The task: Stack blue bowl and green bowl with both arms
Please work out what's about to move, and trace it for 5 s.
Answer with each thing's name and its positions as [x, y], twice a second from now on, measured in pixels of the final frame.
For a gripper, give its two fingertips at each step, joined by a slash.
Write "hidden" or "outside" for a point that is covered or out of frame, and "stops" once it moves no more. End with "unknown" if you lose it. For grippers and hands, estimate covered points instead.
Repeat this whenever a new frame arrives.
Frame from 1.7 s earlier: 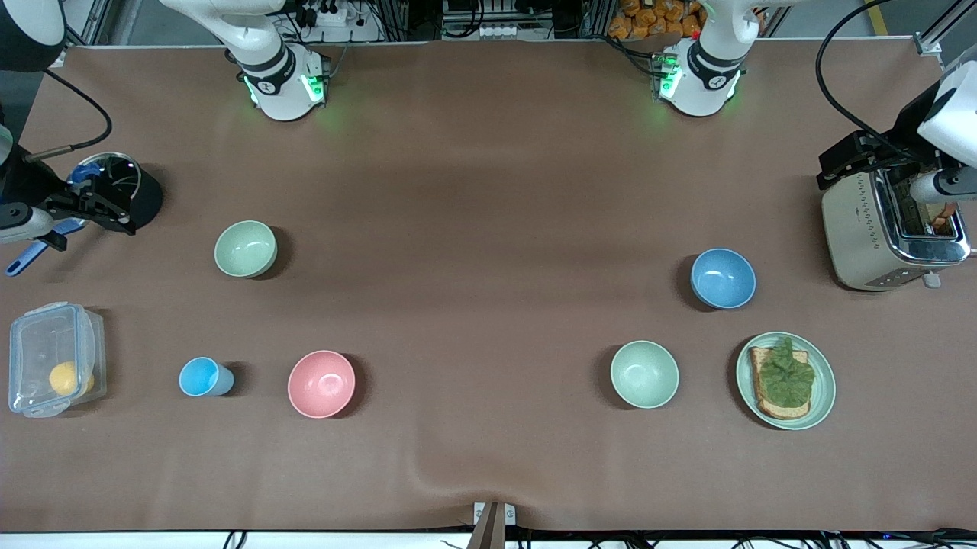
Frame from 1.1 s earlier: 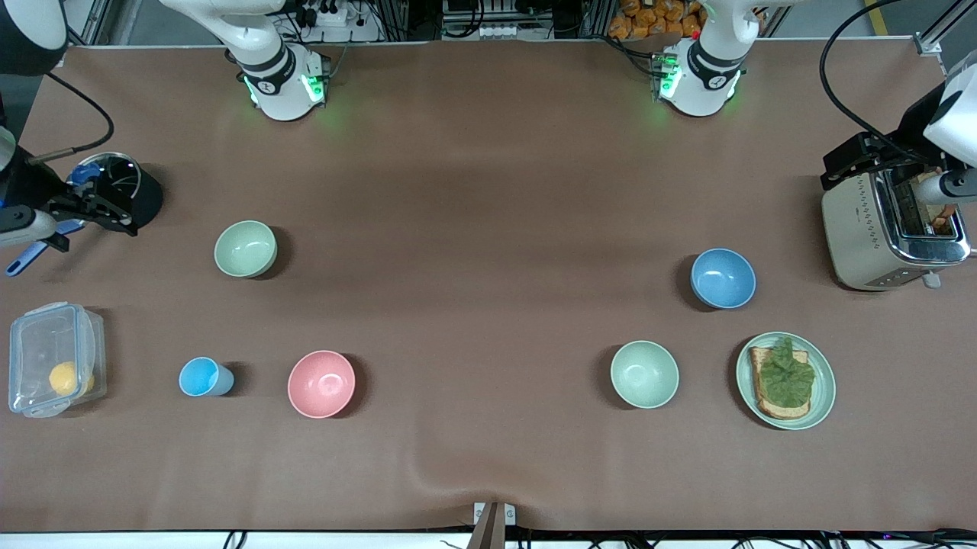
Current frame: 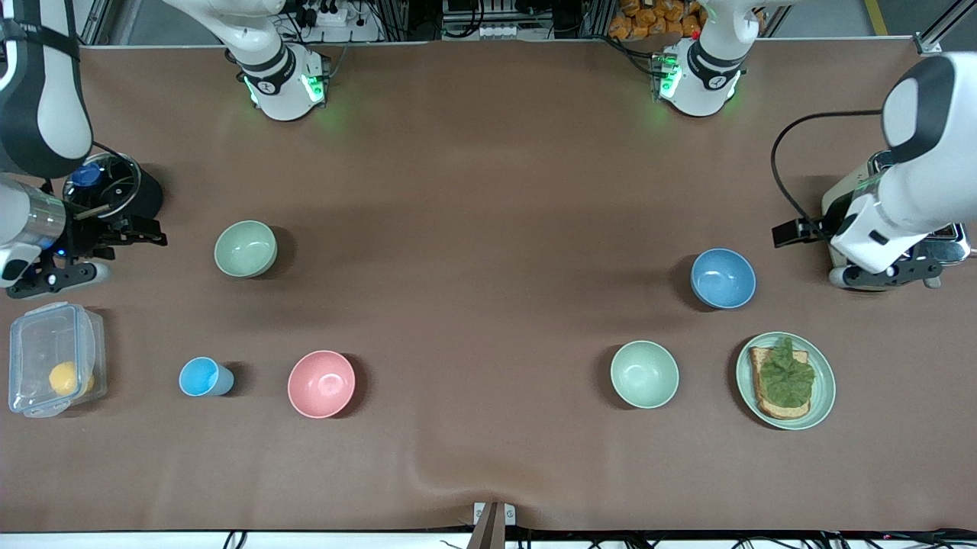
green bowl: [246, 249] [246, 249] [246, 249] [246, 249] [246, 249] [250, 248] [258, 247] [299, 243] [369, 236] [438, 234] [485, 239]
blue bowl: [722, 279] [722, 279] [722, 279] [722, 279] [722, 279] [722, 279] [722, 280] [722, 284] [725, 291] [723, 294] [701, 294]
robot's left gripper: [778, 243]/[830, 237] [752, 264]/[797, 258] [737, 280]/[779, 274] [737, 287]/[776, 281] [737, 287]/[773, 280] [737, 286]/[765, 281] [741, 285]/[758, 282] [750, 286]/[752, 285] [753, 290]/[755, 290] [758, 292]/[761, 291] [733, 291]/[735, 290]
robot's right gripper: [115, 254]/[163, 241] [136, 250]/[177, 242] [162, 249]/[198, 245] [182, 247]/[210, 247] [209, 248]/[232, 250] [226, 249]/[229, 249] [234, 245]/[235, 245] [270, 238]/[271, 239] [344, 226]/[346, 226] [420, 216]/[422, 217] [463, 229]/[465, 230]

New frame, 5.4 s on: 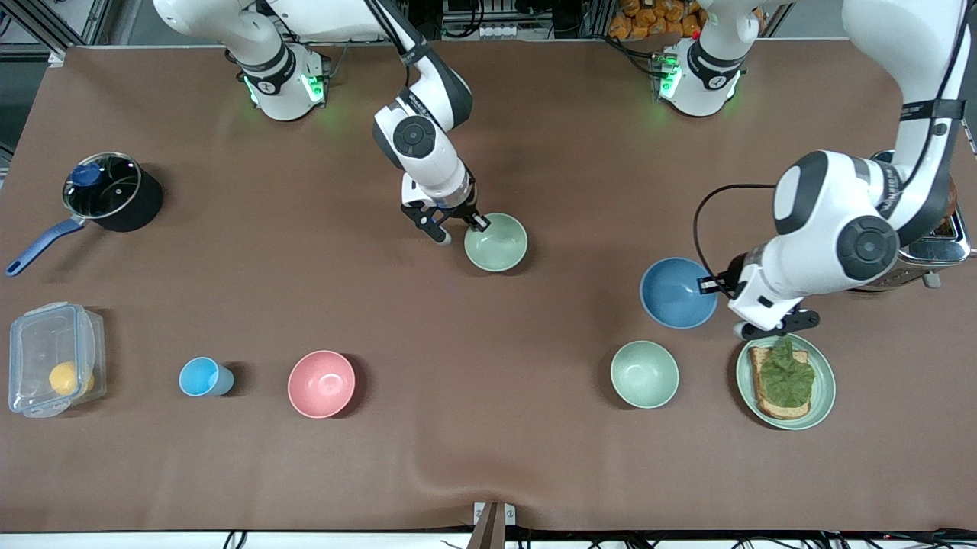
blue bowl: [678, 293] [661, 289] [647, 286] [629, 282] [610, 275] [595, 268] [584, 261] [561, 252] [538, 245] [518, 238] [507, 237]
robot's left gripper: [710, 287]/[713, 287] [688, 282]/[690, 281] [678, 279]/[681, 279] [660, 274]/[662, 273] [639, 266]/[641, 265] [631, 261]/[633, 260] [614, 252]/[616, 252] [591, 242]/[593, 241] [567, 235]/[569, 234] [546, 226]/[548, 225] [533, 226]/[535, 225]
robot's right gripper: [475, 227]/[477, 228] [479, 230]/[480, 230] [479, 228]/[486, 235] [469, 222]/[493, 246] [450, 229]/[468, 261] [457, 236]/[467, 272] [463, 241]/[467, 277] stops

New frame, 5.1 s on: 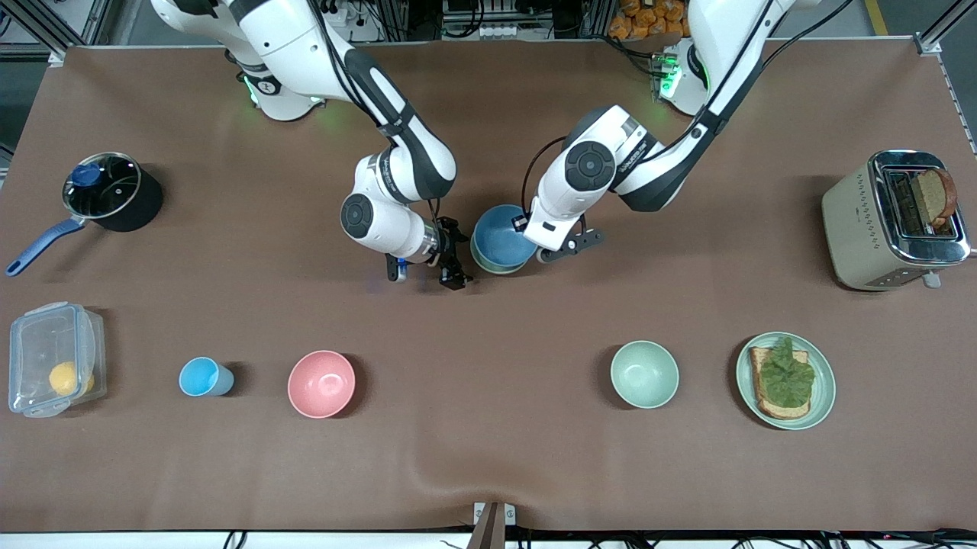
robot's left gripper: [533, 226]/[535, 226] [526, 231]/[528, 230] [526, 231]/[528, 231] [527, 232]/[529, 232] [517, 241]/[538, 233] [521, 246]/[560, 230] [593, 245]/[637, 221] [663, 245]/[713, 223] [796, 236]/[854, 221] [806, 218]/[867, 205] [810, 209]/[871, 196]
robot's right gripper: [465, 242]/[469, 278] [465, 242]/[469, 278] [465, 242]/[469, 278] [465, 242]/[469, 278] [465, 242]/[469, 278] [465, 240]/[470, 277] [417, 233]/[430, 270] [342, 229]/[365, 265] [271, 231]/[305, 261] [174, 252]/[217, 270] [130, 266]/[180, 269]

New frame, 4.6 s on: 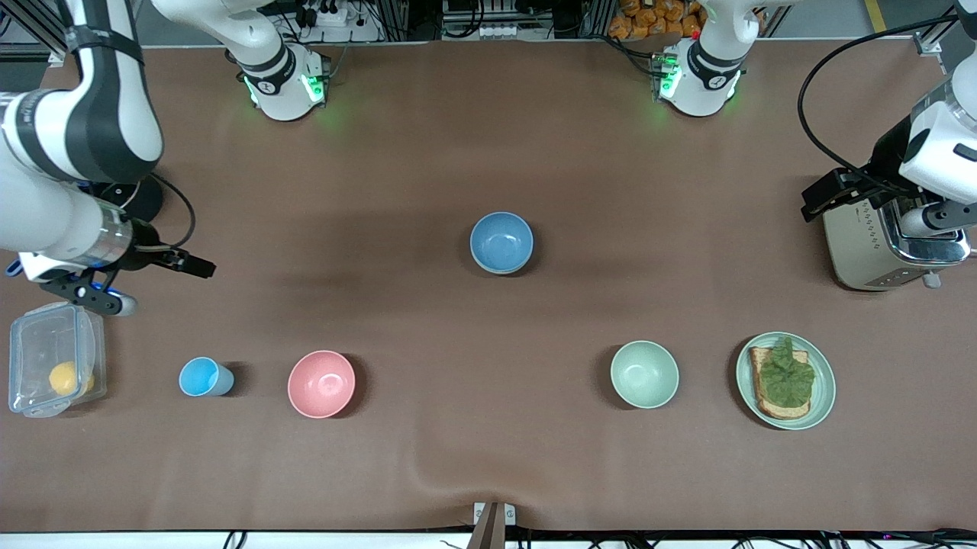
robot's left gripper: [807, 216]/[868, 204] [810, 208]/[871, 195] [815, 199]/[877, 186] [807, 185]/[871, 173] [819, 181]/[883, 168] [818, 177]/[882, 164] [817, 171]/[881, 158] [801, 163]/[864, 153] [802, 165]/[867, 160] [811, 171]/[876, 166] [811, 172]/[876, 167]
robot's right gripper: [165, 254]/[209, 270] [115, 268]/[166, 268] [70, 266]/[124, 263] [70, 267]/[129, 265] [83, 255]/[141, 252] [86, 256]/[145, 251] [77, 253]/[136, 247] [71, 232]/[132, 224] [53, 221]/[117, 214] [31, 219]/[98, 213] [25, 217]/[95, 212]

